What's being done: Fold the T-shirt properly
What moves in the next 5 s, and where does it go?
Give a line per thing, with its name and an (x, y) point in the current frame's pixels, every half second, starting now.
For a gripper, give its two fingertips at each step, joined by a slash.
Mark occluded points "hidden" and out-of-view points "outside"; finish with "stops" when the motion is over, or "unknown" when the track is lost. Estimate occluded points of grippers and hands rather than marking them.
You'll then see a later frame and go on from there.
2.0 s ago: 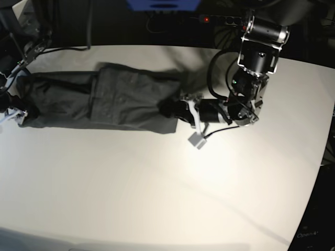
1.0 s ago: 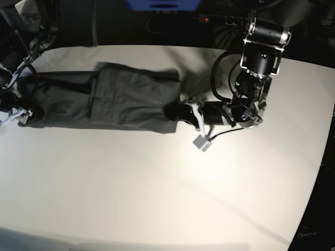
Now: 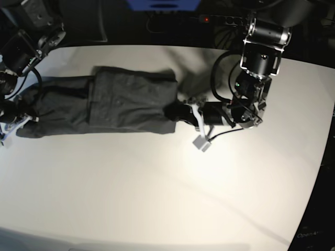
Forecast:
dark grey T-shirt: (102, 104) (106, 104) (114, 105) (121, 106) (126, 107) (130, 108) (131, 108) (133, 108) (138, 109) (140, 109) (141, 111)
robot's left gripper: (173, 112)/(173, 111) (173, 112)/(172, 111) (173, 112)/(172, 111) (173, 111)/(173, 111) (173, 112)/(173, 111) (179, 113)/(178, 113) (168, 130)/(168, 130) (215, 119)/(214, 118) (221, 107)/(221, 107) (198, 99)/(197, 99) (182, 107)/(181, 107)
robot's right gripper: (36, 121)/(35, 121) (52, 130)/(50, 130) (74, 127)/(72, 127) (100, 135)/(99, 136) (121, 131)/(119, 132) (124, 131)/(123, 132) (121, 132)/(120, 133) (126, 134)/(125, 135) (130, 137)/(129, 138) (127, 135)/(125, 136) (128, 135)/(126, 136)

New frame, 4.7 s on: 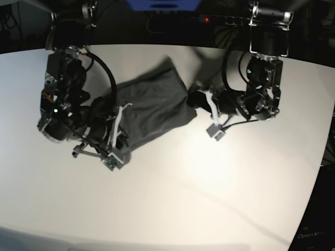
dark grey T-shirt: (140, 109) (141, 112) (142, 115) (143, 116) (142, 115) (141, 114) stops
robot's left gripper: (191, 101)/(190, 101) (182, 113)/(181, 113) (179, 122)/(178, 122) (176, 122)/(175, 122) (176, 122)/(175, 122) (176, 122)/(175, 122) (176, 122)/(175, 122) (180, 117)/(179, 117) (174, 126)/(174, 126) (147, 121)/(146, 121) (162, 114)/(162, 114)
robot's right gripper: (127, 135)/(125, 136) (132, 135)/(130, 137) (154, 125)/(152, 127) (171, 124)/(170, 126) (176, 112)/(167, 122) (180, 119)/(167, 134) (129, 126)/(129, 126) (127, 122)/(126, 122) stops

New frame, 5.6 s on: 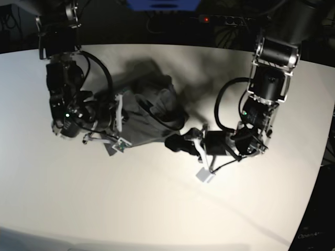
dark grey T-shirt: (139, 113) (139, 113) (139, 113) (138, 114) (136, 115) (135, 117) (133, 118) (135, 114) (134, 113) (131, 114) (125, 119)
robot's left gripper: (169, 144)/(168, 144) (167, 153)/(167, 153) (152, 133)/(152, 133) (160, 124)/(159, 123) (158, 127)/(157, 127) (151, 145)/(150, 144) (127, 164)/(126, 164) (125, 181)/(124, 181) (142, 122)/(142, 121) (154, 108)/(153, 108) (146, 128)/(146, 127)
robot's right gripper: (127, 116)/(127, 117) (127, 118)/(127, 118) (127, 118)/(127, 118) (127, 118)/(127, 118) (113, 117)/(113, 117) (122, 96)/(122, 96) (140, 85)/(139, 85) (123, 106)/(123, 106) (105, 102)/(104, 103) (102, 106)/(102, 107) (89, 108)/(89, 109)

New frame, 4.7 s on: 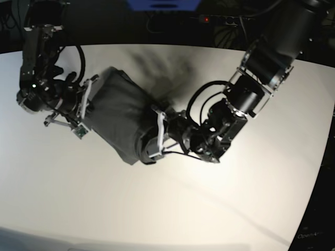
dark grey T-shirt: (127, 116) (124, 121) (124, 121) (127, 122) (130, 122) (133, 123) stops
robot's left gripper: (150, 113)/(149, 113) (147, 126)/(146, 125) (149, 126)/(148, 126) (150, 127)/(149, 126) (149, 137)/(148, 136) (131, 147)/(130, 146) (128, 157)/(127, 157) (112, 173)/(111, 173) (209, 126)/(208, 125) (254, 53)/(253, 52) outside
robot's right gripper: (94, 107)/(93, 107) (78, 117)/(78, 118) (53, 142)/(52, 142) (77, 128)/(76, 129) (90, 112)/(90, 112) (104, 91)/(104, 91) (109, 87)/(109, 88) (88, 88)/(88, 88) (43, 68)/(42, 68) (46, 21)/(46, 21) outside

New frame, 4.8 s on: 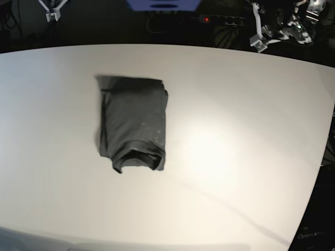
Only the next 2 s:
robot's left gripper: (249, 20)/(248, 19) outside (217, 2)/(216, 2) (216, 19)/(215, 19) (220, 20)/(219, 20)
robot's right gripper: outside outside outside (99, 10)/(98, 10) (95, 16)/(94, 16)

